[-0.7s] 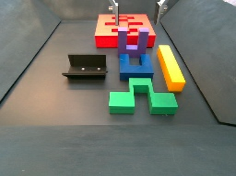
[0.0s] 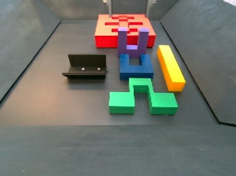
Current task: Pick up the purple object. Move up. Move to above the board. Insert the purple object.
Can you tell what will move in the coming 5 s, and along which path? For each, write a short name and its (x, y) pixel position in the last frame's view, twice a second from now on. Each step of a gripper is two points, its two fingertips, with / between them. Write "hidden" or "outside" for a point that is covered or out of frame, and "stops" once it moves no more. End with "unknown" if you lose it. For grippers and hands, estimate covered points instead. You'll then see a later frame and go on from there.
gripper: (110, 15)/(143, 16) (98, 10)/(127, 12) (96, 15)/(121, 18) (99, 17)/(124, 18) (110, 19)/(135, 20) (103, 22)/(127, 24) (106, 31)/(130, 32) (107, 38)/(130, 38) (114, 38)/(124, 38) stops

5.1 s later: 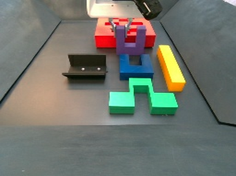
purple U-shaped block: (131, 40) (131, 28) hidden hidden hidden hidden hidden hidden (119, 3) (120, 4) (121, 7)
gripper: (114, 36)/(125, 36) (114, 24)/(125, 25) outside outside outside outside outside outside outside outside (110, 1)/(119, 1)

